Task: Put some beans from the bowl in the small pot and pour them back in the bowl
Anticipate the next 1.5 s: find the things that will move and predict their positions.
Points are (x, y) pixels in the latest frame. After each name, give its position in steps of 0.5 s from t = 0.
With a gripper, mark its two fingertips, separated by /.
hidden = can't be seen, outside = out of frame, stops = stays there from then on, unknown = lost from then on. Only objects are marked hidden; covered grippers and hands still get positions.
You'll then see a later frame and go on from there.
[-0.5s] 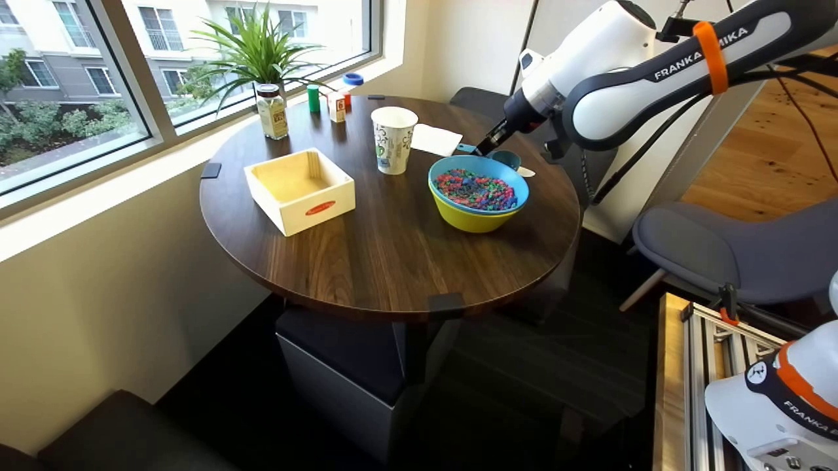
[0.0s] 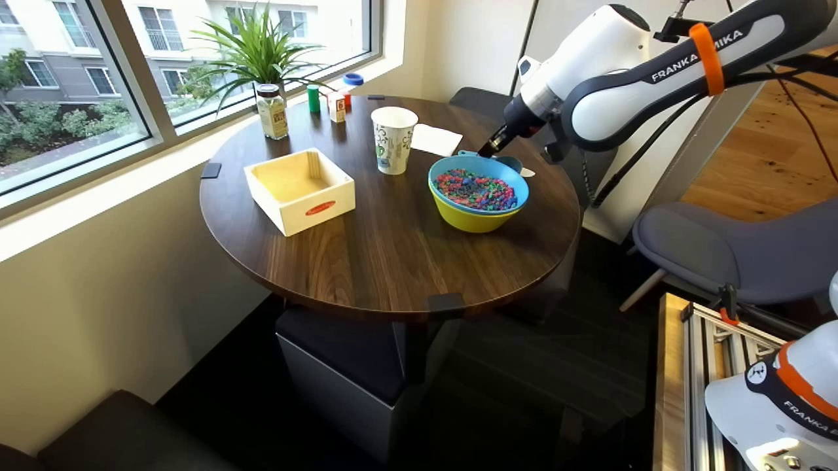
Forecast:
gripper: (480, 160)/(475, 164) (482, 148)/(469, 160) (493, 131)/(474, 147) (510, 116)/(488, 134)

